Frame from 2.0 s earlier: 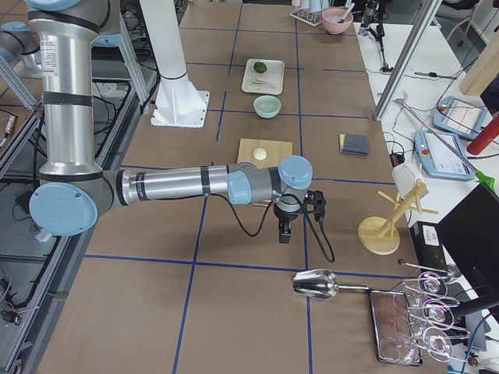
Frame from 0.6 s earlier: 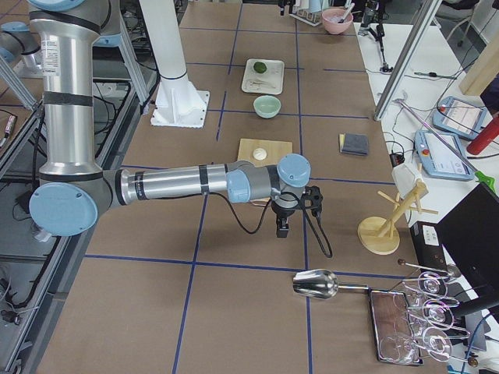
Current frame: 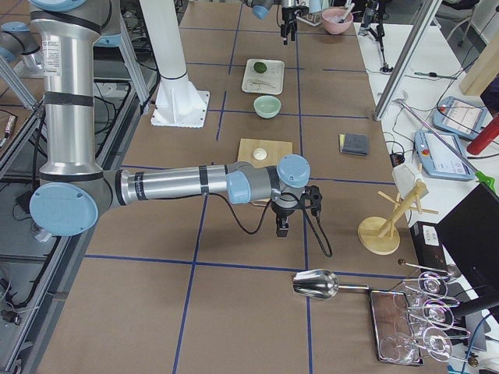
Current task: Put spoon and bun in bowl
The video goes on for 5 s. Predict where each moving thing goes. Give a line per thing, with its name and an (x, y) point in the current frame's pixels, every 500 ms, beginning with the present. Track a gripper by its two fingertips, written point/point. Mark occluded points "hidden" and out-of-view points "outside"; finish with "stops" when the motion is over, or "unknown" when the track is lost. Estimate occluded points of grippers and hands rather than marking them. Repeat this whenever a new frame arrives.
white spoon: (261, 83) (261, 83) (261, 83) (261, 83) (262, 83) (264, 82) (266, 81) (274, 87) (276, 93) (275, 100) (274, 107)
robot's left gripper: (291, 42)/(285, 46) (287, 61)/(280, 68) (275, 74)/(269, 81) (271, 79)/(265, 85) (268, 82)/(263, 86) (266, 83)/(264, 85) (270, 82)/(269, 83) (276, 86)/(275, 88) (283, 96)/(283, 97) (280, 98)/(280, 100) (286, 78)/(286, 83)
robot's right gripper: (278, 208)/(279, 232) (276, 209)/(277, 233) (274, 208)/(275, 231) (273, 207)/(275, 231) (272, 206)/(274, 230) (272, 207)/(273, 230) (272, 203)/(274, 227) (274, 188)/(276, 210) (274, 182)/(275, 203) (272, 181)/(274, 202) (275, 159)/(274, 178)

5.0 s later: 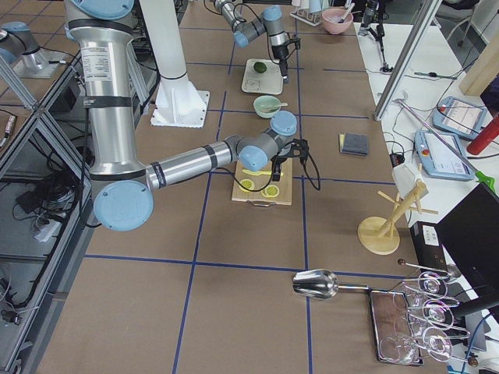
white bun: hidden (260, 153) (260, 153) (260, 151) (261, 146) (263, 136) (265, 116) (267, 96) hidden hidden hidden
robot's left gripper: (286, 78)/(286, 83) (291, 65)/(289, 71) (291, 64)/(289, 70) (291, 64)/(289, 70) (291, 64)/(289, 70) (291, 61)/(289, 67) (288, 48)/(286, 53) (290, 38)/(288, 42) (290, 38)/(288, 43) (293, 31)/(288, 37) (299, 2)/(292, 10)
robot's right gripper: (275, 159)/(274, 178) (268, 142)/(267, 159) (260, 146)/(260, 161) (259, 148)/(258, 161) (258, 151)/(258, 156) (263, 130)/(263, 135) (265, 102)/(264, 107) (268, 92)/(266, 98) (268, 93)/(264, 106) (275, 117)/(271, 133) (283, 152)/(282, 170)

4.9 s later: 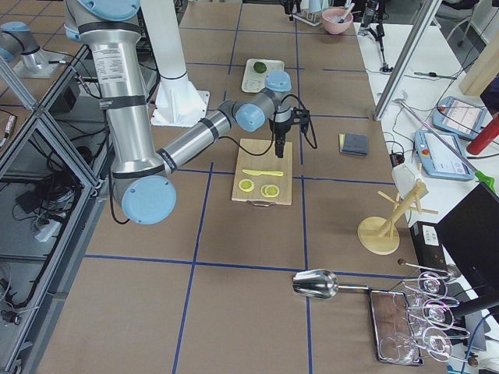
robot's left gripper: (298, 12)/(291, 19) outside outside outside outside/(280, 2) outside outside/(277, 1) outside/(278, 1) outside/(279, 1) outside/(279, 0) outside
robot's right gripper: (282, 141)/(280, 159) (279, 182)/(280, 204) (275, 214)/(279, 239) (282, 208)/(287, 234) (282, 208)/(286, 233) (280, 213)/(284, 238) (279, 215)/(284, 240) (280, 222)/(285, 247) stops

